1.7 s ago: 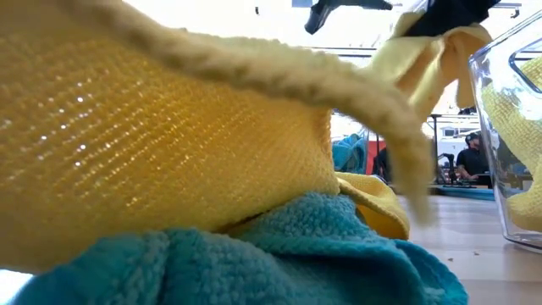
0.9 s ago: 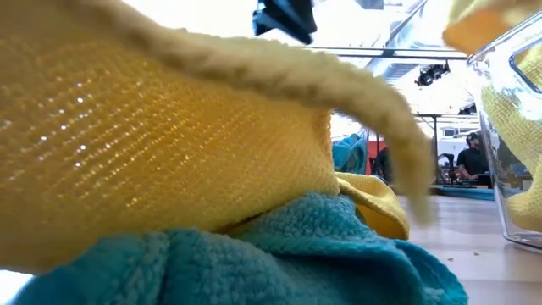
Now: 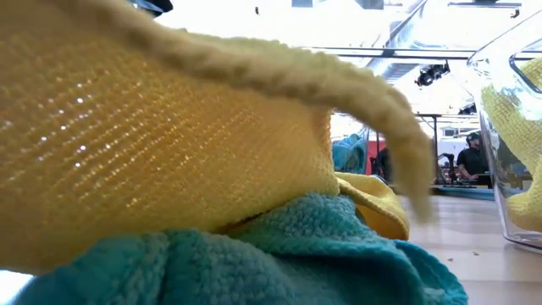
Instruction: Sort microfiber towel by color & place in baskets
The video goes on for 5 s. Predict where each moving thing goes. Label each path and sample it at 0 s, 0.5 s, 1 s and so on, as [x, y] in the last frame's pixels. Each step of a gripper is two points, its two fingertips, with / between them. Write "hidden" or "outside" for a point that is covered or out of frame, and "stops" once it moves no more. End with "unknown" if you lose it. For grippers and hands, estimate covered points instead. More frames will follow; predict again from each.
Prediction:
clear plastic basket: [514, 131] [515, 131] [516, 131] [517, 131] [517, 131] [517, 131] [524, 131] stops
robot's left gripper: [178, 6]/outside [177, 4]/outside outside outside outside outside outside outside outside stops

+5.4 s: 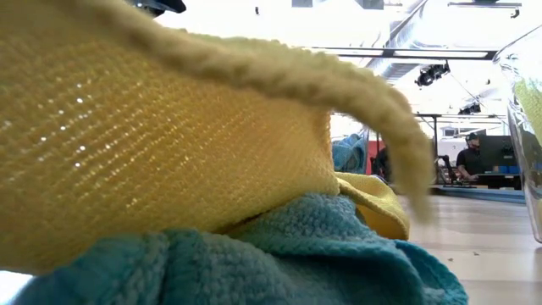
clear plastic basket: [527, 131] [527, 131] [524, 132] [522, 133] [517, 134] stops
robot's left gripper: [191, 6]/outside [190, 10]/outside [190, 10]/outside [190, 10]/outside [190, 10]/outside [190, 10]/outside [190, 10]/outside [190, 10]/outside [180, 16]/outside [202, 37]/[205, 26] [156, 61]/[165, 52]
robot's right gripper: outside outside outside outside outside outside outside outside [457, 84]/[495, 78] [447, 129]/[462, 127] [432, 127]/[443, 135]

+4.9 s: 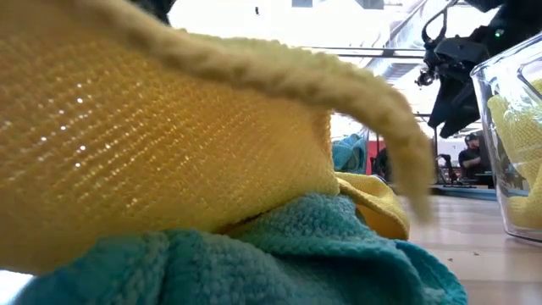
yellow microfiber towel: hidden hidden hidden hidden hidden hidden hidden [269, 43] [313, 64] [311, 62] [310, 57]
robot's left gripper: [177, 57]/[184, 46] [90, 42]/[92, 41] outside outside outside outside outside outside [318, 12]/[318, 12] [303, 10]/[303, 10] outside
robot's right gripper: [431, 125]/[443, 134] [430, 130]/[438, 136] [429, 133]/[435, 137] [429, 134]/[435, 138] [430, 134]/[436, 139] [431, 135]/[435, 138] [388, 65]/[384, 88] outside outside/[302, 6] [302, 22]/[300, 35] [300, 22]/[299, 34]

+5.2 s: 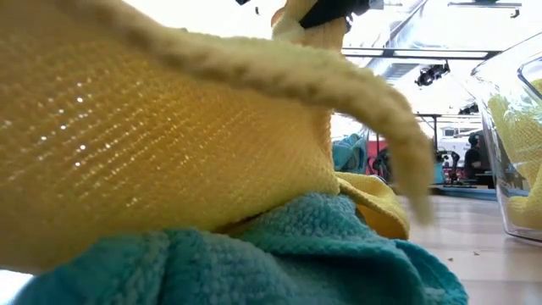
yellow microfiber towel: [309, 55] [406, 37] [471, 65] [516, 124] [529, 139] [534, 143] [535, 144] [535, 144] [538, 150] [539, 152] hidden
clear plastic basket: [514, 136] [514, 136] [514, 136] [514, 136] [516, 135] [519, 134] [520, 134] [520, 134] [520, 134] [520, 134] [528, 122]
robot's left gripper: outside [273, 23]/[278, 15] [227, 42]/[228, 34] [179, 57]/[180, 47] [185, 48]/[186, 38] [186, 49]/[186, 38] [185, 47]/[185, 36] stops
robot's right gripper: [303, 29]/[302, 35] [370, 39]/[370, 39] outside outside outside outside outside outside outside outside outside

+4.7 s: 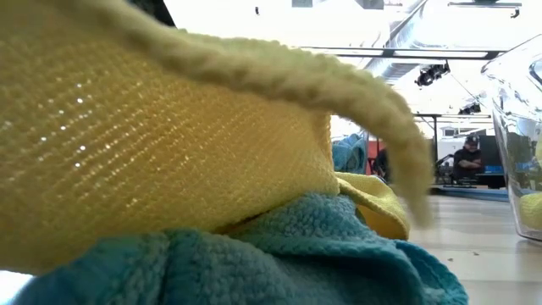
clear plastic basket: [520, 134] [534, 114] [534, 114] [534, 114] [534, 114] [534, 114] [534, 114] [534, 114] [534, 114] [535, 112] [535, 110]
robot's left gripper: [183, 45]/[183, 33] [183, 44]/[183, 33] [186, 41]/[187, 29] [227, 15]/[230, 2] [270, 20]/[277, 7] [278, 14]/[285, 3] [260, 27]/[265, 18] [240, 25]/[244, 13] [236, 30]/[241, 19] [239, 34]/[244, 25] [237, 40]/[241, 31]
robot's right gripper: outside outside outside [468, 60]/[468, 60] [448, 95]/[448, 95] [390, 89]/[390, 89] [316, 93]/[321, 98] [297, 156]/[310, 157] [303, 198]/[316, 197] [312, 186]/[313, 186] [324, 86]/[324, 86]

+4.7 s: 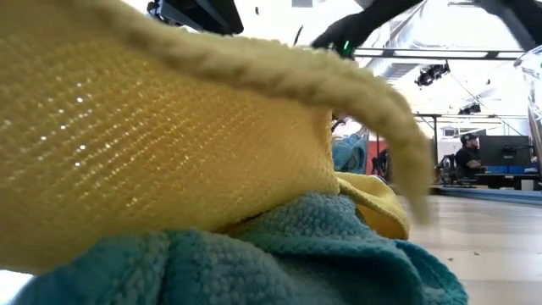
yellow microfiber towel: hidden hidden [480, 32] hidden hidden hidden hidden hidden hidden [531, 131] [531, 131]
clear plastic basket: [535, 110] [535, 110] [535, 110] [535, 110] [535, 110] [535, 110] [531, 121] [524, 132] [520, 133] stops
robot's left gripper: [239, 38]/[244, 29] [234, 38]/[236, 29] [209, 54]/[210, 46] [200, 50]/[199, 42] [199, 49]/[197, 41] [195, 42]/[193, 32] [201, 36]/[199, 25] [196, 32]/[194, 20] [194, 30]/[191, 19] [191, 29]/[188, 17] [187, 25]/[183, 12]
robot's right gripper: [312, 156]/[313, 156] [348, 41]/[348, 41] outside outside outside outside outside outside outside outside outside

